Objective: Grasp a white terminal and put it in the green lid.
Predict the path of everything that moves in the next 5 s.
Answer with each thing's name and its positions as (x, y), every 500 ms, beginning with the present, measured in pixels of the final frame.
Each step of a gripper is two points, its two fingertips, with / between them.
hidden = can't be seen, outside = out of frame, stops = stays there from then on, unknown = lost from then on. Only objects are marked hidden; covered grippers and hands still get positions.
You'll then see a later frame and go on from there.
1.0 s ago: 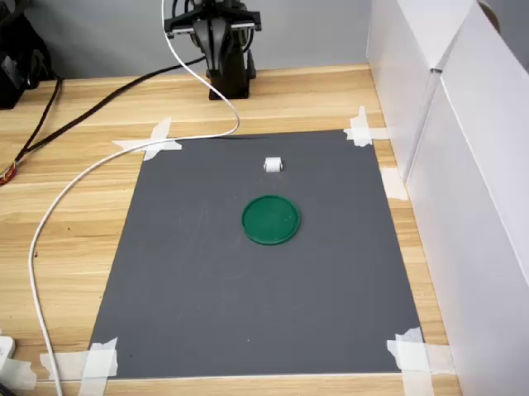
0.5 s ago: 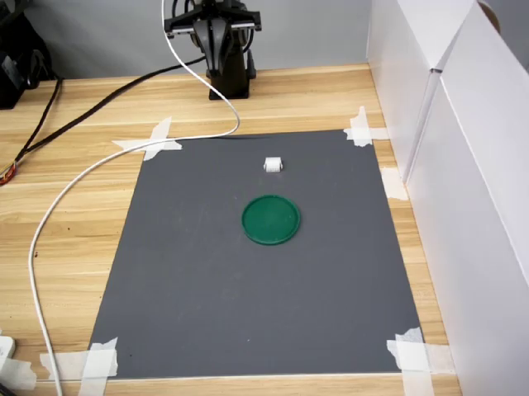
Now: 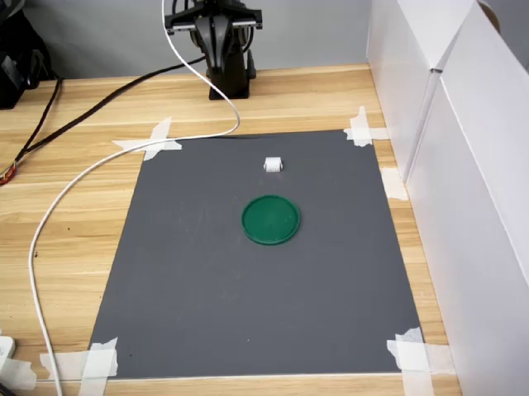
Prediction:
gripper: (219, 79)/(219, 79) (223, 73)/(223, 73) (237, 49)/(237, 49) (296, 63)/(296, 63) (291, 98)/(291, 98) (292, 91)/(287, 98) (293, 96)/(281, 121) (287, 119)/(278, 145) (283, 133)/(272, 161) (282, 141)/(270, 169) (282, 147)/(270, 175)

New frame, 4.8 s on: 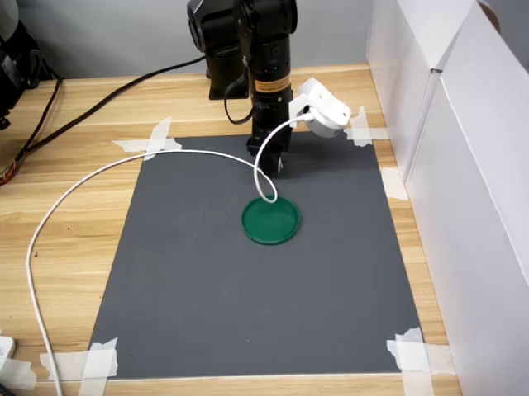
white terminal: (274, 164) (274, 164) (275, 163) (281, 145) (265, 134) (259, 164) (265, 193) (266, 205) (266, 212) (266, 216) (265, 218)
gripper: (282, 145)/(270, 174) (281, 149)/(270, 174) (278, 155)/(273, 167) (280, 144)/(274, 155) (263, 124)/(250, 134) (266, 160)/(252, 173) (271, 188)/(258, 202) (272, 199)/(261, 212) (272, 202)/(261, 215) (275, 202)/(259, 221) (269, 156)/(250, 166)

